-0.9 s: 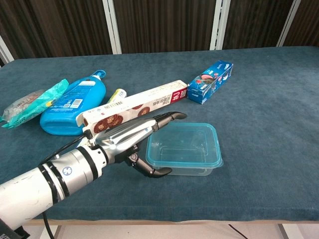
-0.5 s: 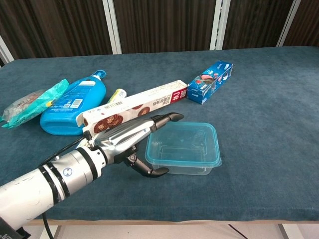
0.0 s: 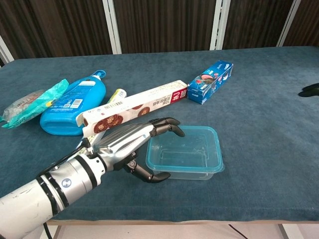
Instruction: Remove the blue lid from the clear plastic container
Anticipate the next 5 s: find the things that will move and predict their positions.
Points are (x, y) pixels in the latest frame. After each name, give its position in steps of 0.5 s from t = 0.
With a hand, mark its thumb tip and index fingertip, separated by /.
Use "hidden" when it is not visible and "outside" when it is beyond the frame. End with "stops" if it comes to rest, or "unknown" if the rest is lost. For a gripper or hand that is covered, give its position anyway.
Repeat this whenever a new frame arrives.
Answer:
blue plastic lid: (184, 148) (185, 148) (185, 148) (185, 147) (184, 146) (184, 146) (181, 145) (184, 147) (181, 143) (183, 132) (189, 120)
clear plastic container: (184, 155) (184, 154) (184, 154) (184, 154) (184, 153) (183, 153) (181, 152) (185, 157) (181, 153) (182, 146) (178, 149)
left robot hand: (170, 175)/(184, 135) (171, 174)/(184, 135) (171, 174)/(184, 135) (171, 173)/(184, 135) (170, 173)/(183, 135) (169, 174)/(182, 136) (166, 173)/(178, 135) (169, 178)/(183, 140) (166, 172)/(181, 121) (164, 158)/(176, 118) (144, 134)/(151, 82)
right robot hand: (318, 157)/(318, 127) (236, 162)/(219, 140) (216, 173)/(205, 155) (212, 174)/(203, 156) (213, 171)/(205, 153) (212, 165)/(204, 147) (206, 160)/(199, 141) (206, 157)/(197, 138) (202, 160)/(195, 147) (201, 152)/(199, 141) (202, 131)/(217, 128)

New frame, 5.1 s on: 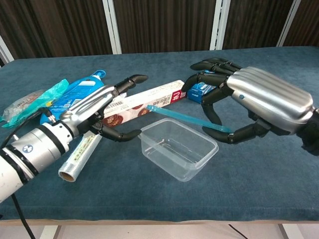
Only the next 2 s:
blue plastic lid: (190, 118) (260, 86) (277, 115) (269, 129) (268, 129)
clear plastic container: (177, 149) (173, 154) stops
left robot hand: (141, 131)/(148, 78) (92, 123)/(104, 72) (53, 129)/(66, 76) (34, 135)/(51, 81) outside
right robot hand: (202, 128)/(220, 126) (268, 93)/(286, 91) (286, 122)/(301, 120) (281, 156)/(267, 100) outside

